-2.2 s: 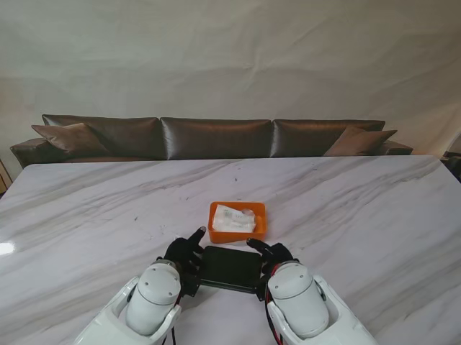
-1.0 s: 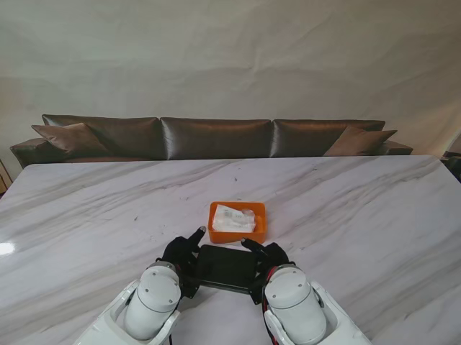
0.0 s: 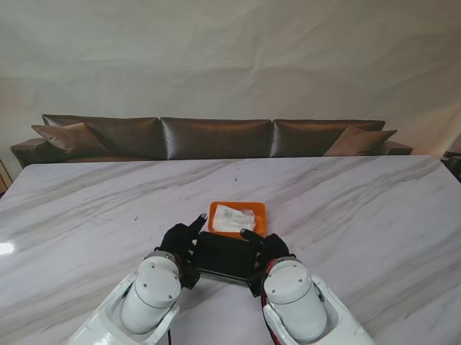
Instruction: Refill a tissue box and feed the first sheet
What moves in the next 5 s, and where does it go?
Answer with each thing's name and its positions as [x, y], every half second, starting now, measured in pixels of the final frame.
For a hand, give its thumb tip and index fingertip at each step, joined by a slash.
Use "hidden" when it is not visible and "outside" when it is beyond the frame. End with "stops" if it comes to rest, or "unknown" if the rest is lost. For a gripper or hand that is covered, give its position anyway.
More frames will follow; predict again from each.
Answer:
dark green tissue box lid: [224, 257] [225, 248] [227, 238] [230, 229] [233, 220] [237, 215] stops
left robot hand: [205, 216]/[201, 239] [206, 207]/[202, 230] [207, 198]/[204, 222] [211, 190]/[207, 213] [216, 181]/[211, 206] [221, 176]/[215, 201] [224, 177]/[217, 201] [223, 180]/[217, 203] [223, 182]/[217, 205] [221, 184]/[215, 206] [219, 185]/[212, 206]
right robot hand: [242, 231]/[254, 249] [243, 222]/[255, 241] [244, 213]/[257, 232] [246, 203]/[260, 221] [249, 193]/[263, 211] [253, 186]/[266, 205] [255, 182]/[268, 202] stops

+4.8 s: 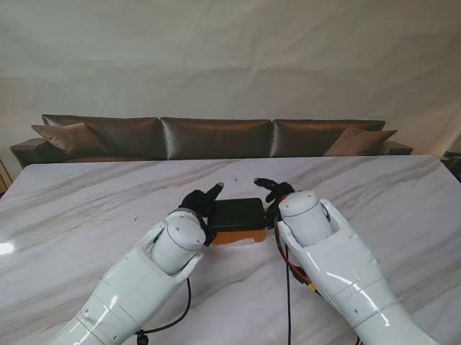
left robot hand: [221, 185]/[215, 207] [214, 185]/[208, 205] [205, 186]/[198, 204] [199, 188]/[192, 203] [209, 192]/[202, 207] [213, 195]/[206, 210] [217, 204]/[208, 214] [218, 215]/[208, 217] [217, 218]/[208, 215] stops
right robot hand: [256, 180]/[267, 201] [259, 182]/[271, 202] [264, 192]/[274, 211] [266, 206]/[275, 223] [259, 214]/[269, 230] [256, 216]/[266, 231] [256, 216]/[265, 231] [255, 216]/[264, 230] [254, 215]/[264, 229] [255, 215]/[264, 229] [254, 212]/[265, 225]

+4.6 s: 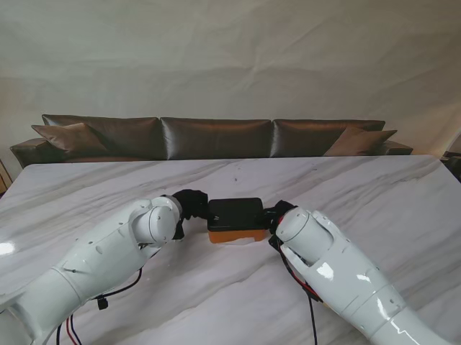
left robot hand: [217, 218]/[209, 214] [218, 218]/[211, 214] [220, 218]/[212, 213] [218, 218]/[212, 213] [216, 219]/[211, 214] [217, 221]/[210, 215] [216, 220]/[206, 213] [206, 224]/[199, 200] [207, 239]/[200, 209] [212, 249]/[205, 221] [215, 245]/[206, 223]
right robot hand: [256, 215]/[264, 229] [254, 212]/[265, 224] [252, 208]/[265, 219] [252, 211]/[265, 218] [251, 214]/[265, 218] [252, 211]/[266, 217] [256, 201]/[268, 214] [265, 214]/[282, 207] [266, 237]/[283, 219] [256, 248]/[271, 229] [247, 247]/[263, 228]

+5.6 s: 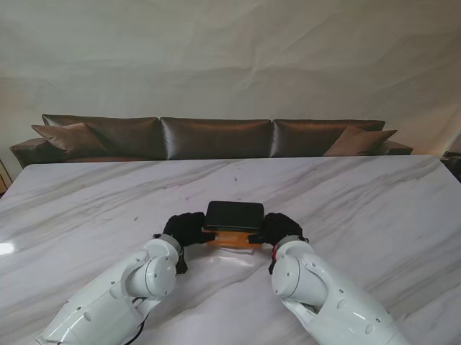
dark green tissue box lid: [234, 216] [236, 216] [233, 219] [232, 219] [230, 218] [231, 218] [231, 218] [232, 222] hidden [230, 239] [229, 238]
left robot hand: [218, 236]/[207, 223] [222, 228]/[207, 221] [220, 221]/[204, 221] [211, 211]/[199, 227] [205, 214]/[194, 221] [203, 239]/[191, 216] [209, 240]/[198, 222] [213, 235]/[201, 223] [214, 227]/[201, 223] [212, 223]/[200, 224] [204, 225]/[195, 219]
right robot hand: [248, 239]/[263, 225] [250, 233]/[266, 224] [250, 228]/[264, 225] [251, 226]/[262, 230] [252, 227]/[265, 231] [258, 241]/[272, 229] [249, 243]/[264, 230] [246, 240]/[262, 229] [247, 234]/[263, 227] [248, 227]/[262, 228] [249, 224]/[263, 223]

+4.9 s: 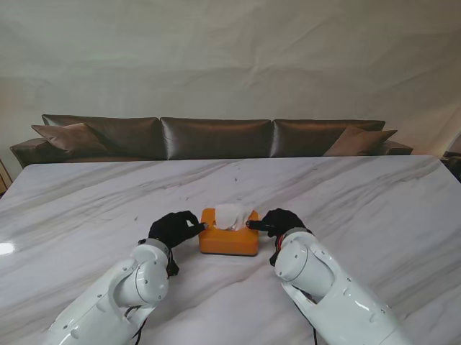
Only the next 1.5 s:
left robot hand: [206, 226]/[197, 224] [197, 225]/[189, 203] [191, 228]/[185, 194] [191, 229]/[186, 193]
right robot hand: [247, 224]/[261, 227] [256, 223]/[269, 207] [260, 219]/[268, 194] [261, 219]/[268, 193]

